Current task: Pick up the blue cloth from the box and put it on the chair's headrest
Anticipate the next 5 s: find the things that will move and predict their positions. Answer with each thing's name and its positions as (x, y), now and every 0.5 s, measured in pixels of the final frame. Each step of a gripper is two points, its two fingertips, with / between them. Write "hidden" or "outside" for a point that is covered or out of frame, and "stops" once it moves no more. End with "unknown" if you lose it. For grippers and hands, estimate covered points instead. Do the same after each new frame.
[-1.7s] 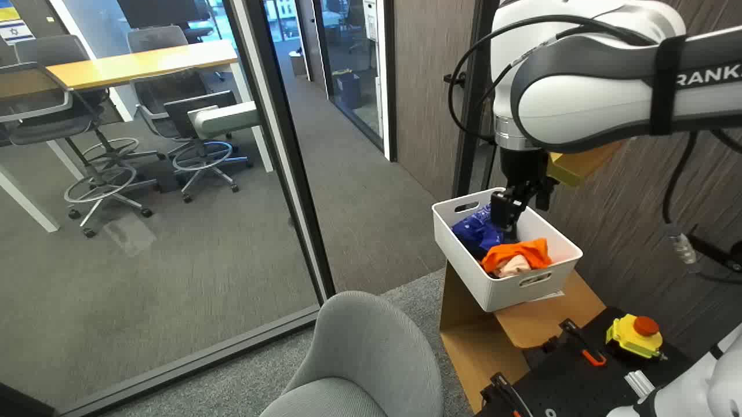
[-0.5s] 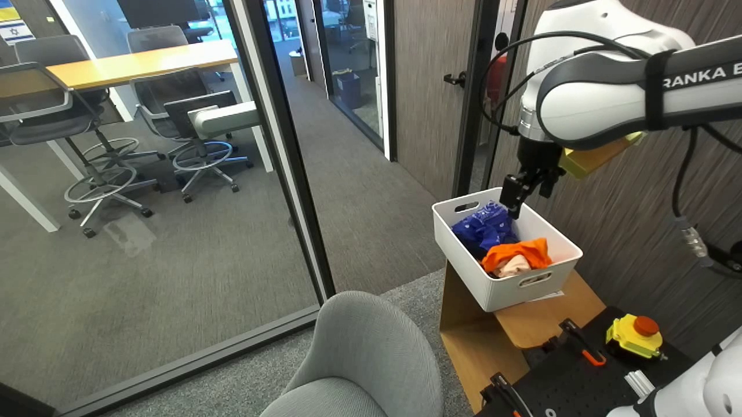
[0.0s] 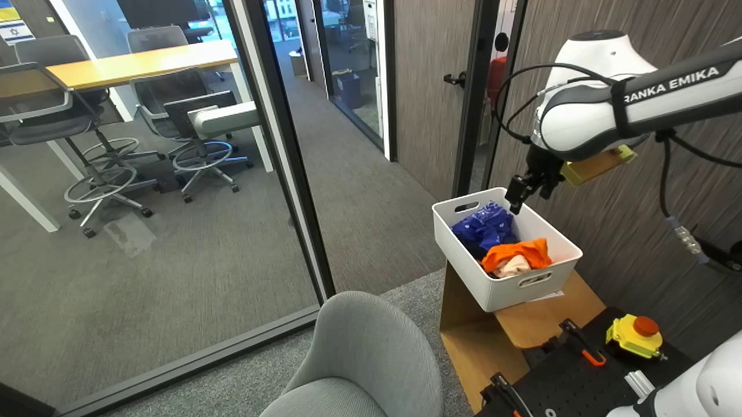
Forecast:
gripper: (543, 197)/(516, 211) (525, 204)/(498, 214) (510, 215)/(483, 221) (507, 218)/(481, 221) (506, 220)/(480, 221) (504, 221)/(479, 222) (503, 220)/(478, 220) (503, 220)/(478, 220) (497, 221)/(483, 221) (490, 223)/(489, 223) (486, 228)/(484, 228)

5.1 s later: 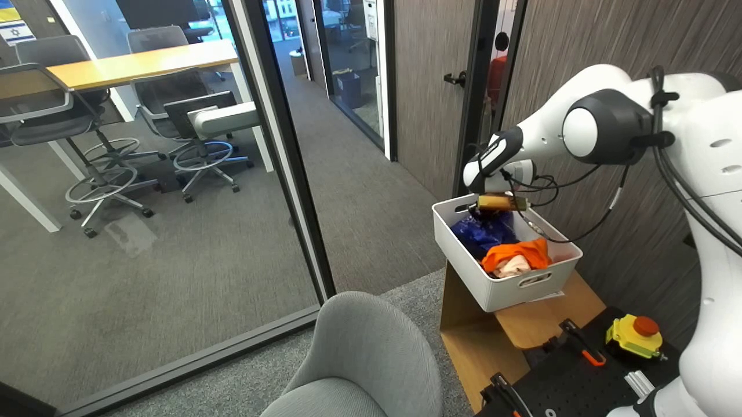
blue patterned bandana: (482, 229) (479, 225) (468, 232) (453, 237) (415, 265) (391, 310) (388, 324) (393, 342) (394, 344) (396, 344) (401, 340)
gripper: (484, 228)/(483, 228) (471, 226)/(470, 226) (462, 208)/(461, 208) (440, 189)/(438, 189) (403, 209)/(401, 210) (388, 240)/(386, 241) (384, 283)/(383, 284) (384, 320)/(383, 321) (384, 325)/(382, 326) (397, 314)/(396, 315) (424, 308)/(423, 309)

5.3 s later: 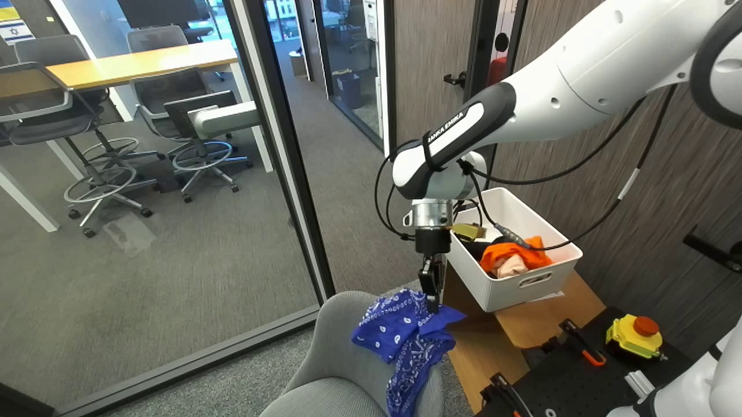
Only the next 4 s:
gripper: (436, 311)/(435, 312) (449, 317)/(448, 318) (447, 313)/(446, 314) (453, 303)/(445, 308) (478, 277)/(460, 285) (506, 248)/(483, 259) (541, 216)/(510, 228) (623, 197)/(582, 213) (659, 211)/(616, 225)

